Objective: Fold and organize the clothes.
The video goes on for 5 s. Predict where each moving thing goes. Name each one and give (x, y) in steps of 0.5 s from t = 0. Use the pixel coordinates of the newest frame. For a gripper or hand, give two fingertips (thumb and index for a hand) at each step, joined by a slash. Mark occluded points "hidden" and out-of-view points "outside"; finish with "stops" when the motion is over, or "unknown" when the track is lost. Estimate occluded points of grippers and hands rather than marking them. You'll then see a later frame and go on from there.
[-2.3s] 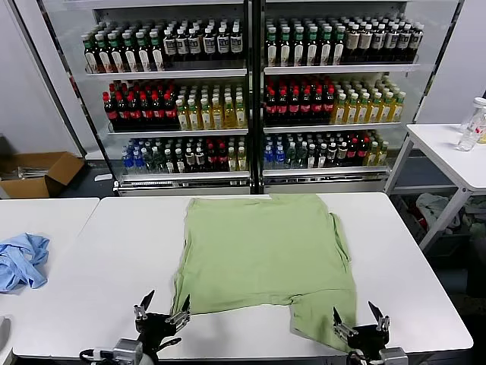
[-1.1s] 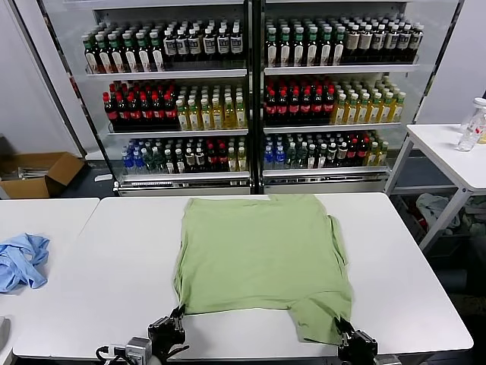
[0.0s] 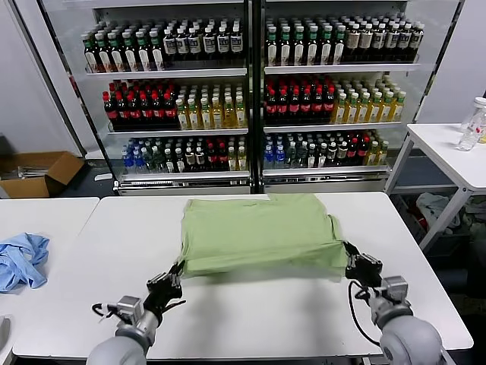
light green shirt: (263, 236) (262, 235) (262, 235) (262, 235) (263, 240) (262, 265) (261, 272) stops
robot's left gripper: (181, 262)/(182, 262) (183, 249)/(191, 251) (169, 261)/(194, 263) (172, 265)/(192, 267) (183, 270)/(187, 270) (171, 301)/(173, 301) (148, 291)/(167, 291) (154, 252)/(183, 253) (168, 230)/(193, 231) (172, 233)/(187, 232) (180, 236)/(181, 236)
robot's right gripper: (347, 239)/(345, 239) (339, 229)/(327, 232) (357, 247)/(329, 250) (342, 259)/(326, 260) (340, 270)/(337, 270) (346, 295)/(342, 296) (356, 260)/(335, 265) (332, 220)/(306, 225) (319, 205)/(296, 208) (304, 215)/(293, 216) (299, 213)/(298, 213)

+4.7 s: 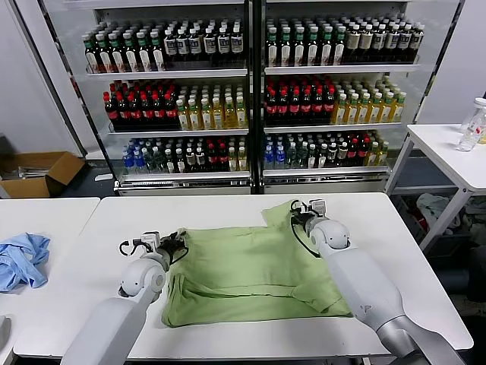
light green shirt: (260, 272) (260, 271) (261, 271) (263, 277) (264, 281) (265, 285) (246, 284) (213, 279) (181, 274) (213, 274) (224, 275)
human hand: outside outside outside outside outside outside outside outside (471, 250)/(463, 248) (481, 249)/(477, 244) outside
robot's left gripper: (176, 236)/(185, 235) (179, 232)/(180, 232) (174, 225)/(175, 225) (180, 253)/(182, 253) (178, 263)/(192, 263) (172, 276)/(197, 276) (179, 283)/(186, 283) (155, 276)/(157, 276) (102, 249)/(104, 249) (174, 238)/(175, 237) (235, 249)/(238, 248)
robot's right gripper: (301, 216)/(295, 216) (300, 207)/(299, 207) (316, 205)/(315, 206) (337, 245)/(335, 245) (352, 266)/(335, 267) (363, 274)/(332, 277) (364, 275)/(333, 278) (369, 270)/(337, 273) stops

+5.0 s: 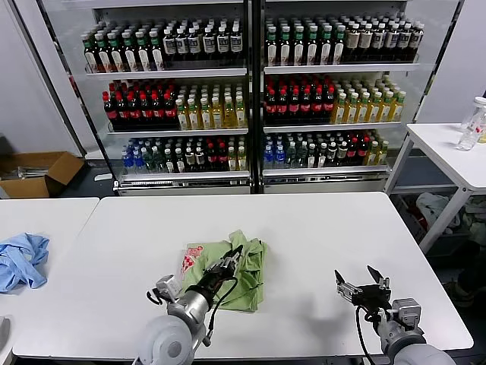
light green shirt: (224, 275) (226, 275) (227, 275) (227, 275) (229, 275) (205, 271) (125, 252) (143, 253) (193, 253) (212, 258) (214, 257)
robot's left gripper: (235, 249)/(238, 248) (228, 247)/(246, 245) (173, 258)/(201, 255) (174, 270)/(197, 266) (194, 268)/(200, 266) (190, 262)/(191, 261) (111, 233)/(112, 232) (143, 225)/(144, 225) (218, 243)/(220, 243) (239, 224)/(253, 227) (165, 225)/(195, 223)
robot's right gripper: (371, 269)/(339, 271) (371, 269)/(339, 271) (368, 268)/(337, 271) (371, 269)/(340, 271) (371, 270)/(340, 273) (373, 269)/(341, 271) (371, 265)/(338, 267) (372, 263)/(340, 265) (366, 259)/(334, 261) (351, 255)/(320, 258) (285, 248)/(259, 249)

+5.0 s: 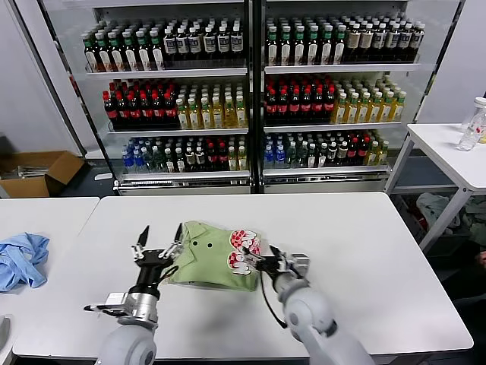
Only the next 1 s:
light green shirt: (214, 257) (224, 253) (235, 249)
robot's left gripper: (165, 225)/(195, 223) (129, 233)/(160, 228) (124, 236)/(156, 230)
robot's right gripper: (285, 248)/(259, 249) (252, 248)/(236, 248) (267, 236)/(263, 237)

